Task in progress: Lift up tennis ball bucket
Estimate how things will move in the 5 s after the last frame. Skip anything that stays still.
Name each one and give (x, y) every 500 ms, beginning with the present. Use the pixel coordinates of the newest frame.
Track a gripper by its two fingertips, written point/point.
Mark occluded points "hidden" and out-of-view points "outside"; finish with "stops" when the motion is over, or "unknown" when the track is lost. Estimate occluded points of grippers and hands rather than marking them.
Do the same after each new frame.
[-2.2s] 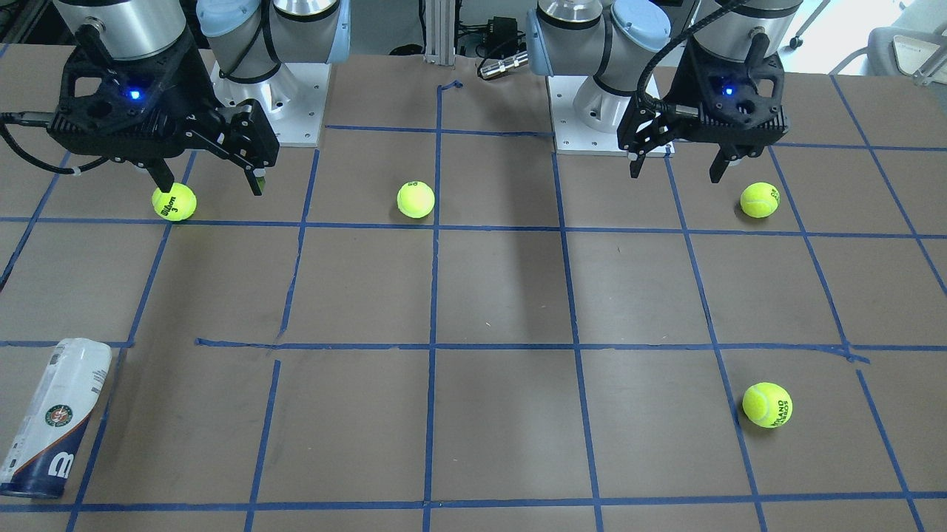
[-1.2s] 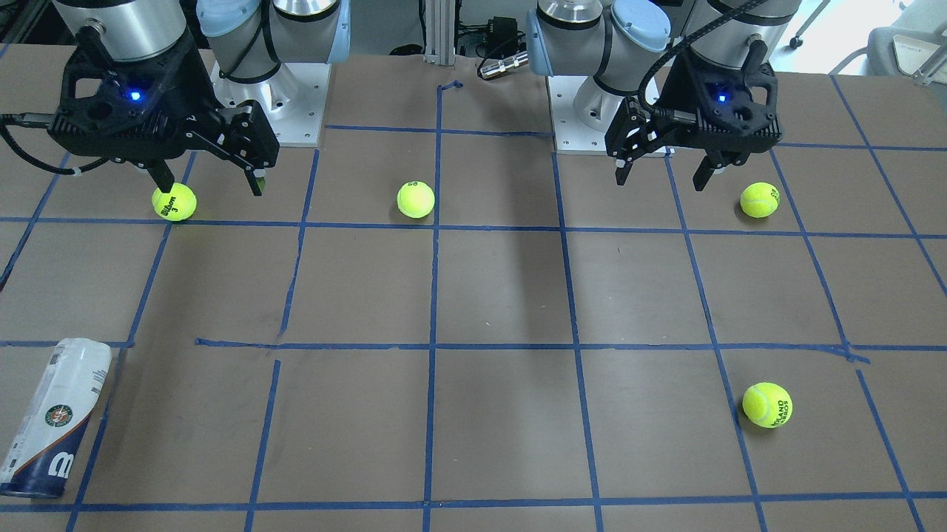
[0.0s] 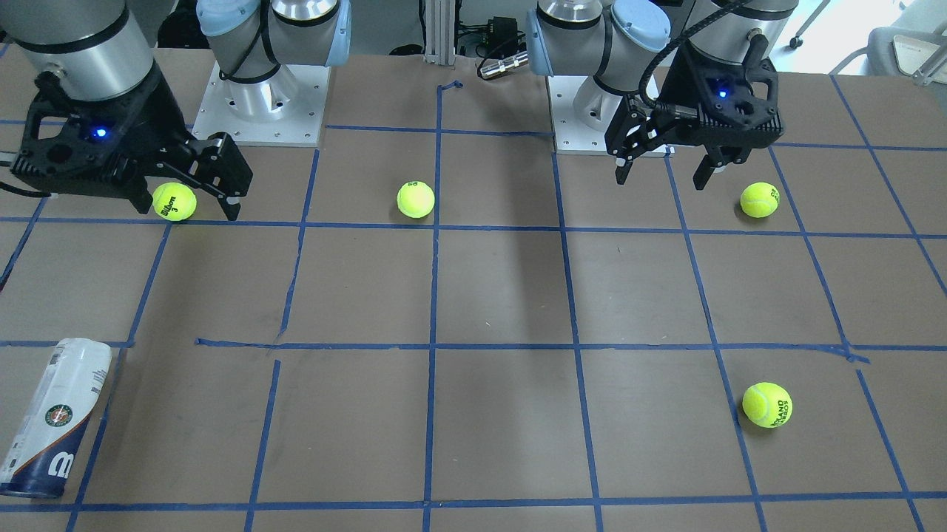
white and blue tennis ball can: (56, 418) (56, 418) (56, 418) (56, 418) (54, 418) (53, 419) (53, 420) (52, 421) (108, 421) (217, 420) (324, 397)
robot's left gripper: (693, 186)/(621, 181) (693, 185)/(621, 180) (693, 184)/(621, 180) (693, 184)/(622, 179) (693, 186)/(622, 182) (696, 184)/(624, 180) (694, 185)/(623, 181) (696, 181)/(625, 178) (699, 182)/(627, 178) (739, 187)/(667, 185) (754, 186)/(683, 183)
robot's right gripper: (233, 214)/(152, 207) (140, 294)/(66, 279) (74, 395)/(4, 383) (68, 421)/outside (79, 427)/(16, 423) (87, 425)/(26, 422) (85, 426)/(33, 423) (74, 428)/(38, 427) (121, 424)/(78, 434) (232, 414)/(192, 439) (360, 392)/(334, 422)

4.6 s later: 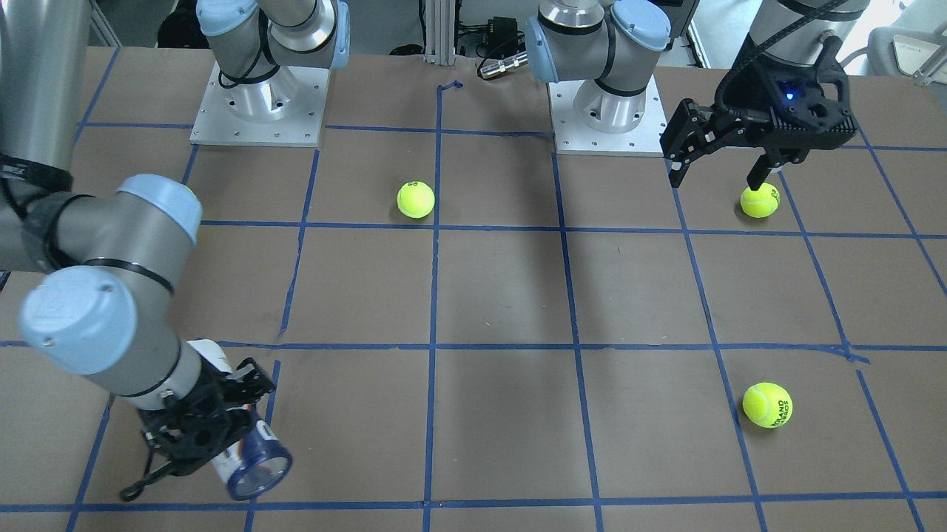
white and blue tennis ball can: (232, 420) (339, 393) (442, 367) (477, 347) (501, 336) (505, 339) (510, 341) stops
robot's left gripper: (744, 187)/(673, 185) (755, 186)/(683, 183) (776, 185)/(706, 184) (786, 185)/(715, 184) (786, 185)/(715, 184) (785, 184)/(715, 184) (786, 184)/(715, 184) (784, 186)/(713, 184) (783, 186)/(713, 185) (767, 197)/(700, 194) (688, 261)/(636, 248)
robot's right gripper: (249, 412)/(211, 438) (376, 388)/(352, 418) (459, 356)/(445, 387) (500, 331)/(492, 361) (512, 329)/(508, 360) (518, 316)/(512, 361) (518, 312)/(512, 360) (521, 308)/(515, 357) (495, 292)/(481, 345) (411, 280)/(376, 338) (295, 220)/(232, 271)

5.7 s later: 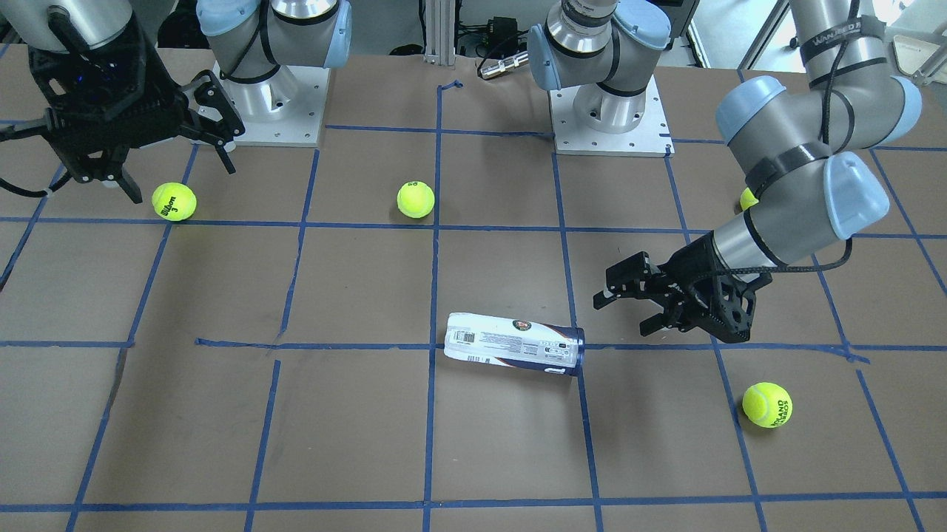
white and blue tennis ball can: (513, 343) (513, 343) (513, 343) (511, 343) (531, 351) (562, 362) (574, 371) (566, 378) (557, 385) stops
robot's left gripper: (637, 330)/(595, 305) (612, 350)/(575, 325) (588, 353)/(554, 329) (574, 347)/(542, 325) (557, 344)/(547, 339) (570, 347)/(568, 347) (592, 342)/(592, 342) (574, 359)/(574, 359) (545, 369)/(545, 369) (559, 367)/(526, 362) (585, 341)/(514, 329)
robot's right gripper: (229, 169)/(143, 195) (228, 153)/(143, 158) (224, 146)/(143, 139) (220, 140)/(141, 128) (227, 143)/(149, 132) (228, 144)/(149, 133) (229, 144)/(151, 134) (232, 146)/(154, 135) (233, 147)/(156, 136) (229, 146)/(151, 135) (249, 159)/(169, 151)

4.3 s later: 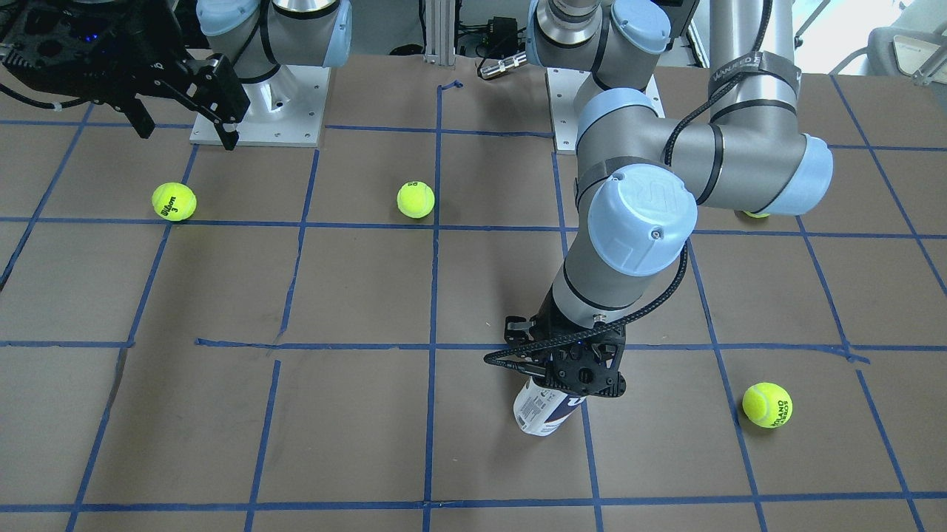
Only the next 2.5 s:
robot's left gripper: (545, 368)/(539, 367) (577, 358)/(513, 347) (608, 298)/(534, 286) (705, 228)/(626, 224) (739, 204)/(664, 206) (726, 197)/(653, 198)
robot's right gripper: (231, 145)/(153, 134) (237, 154)/(157, 144) (256, 165)/(175, 158) (253, 172)/(172, 165) (254, 183)/(173, 176) (255, 186)/(175, 179)

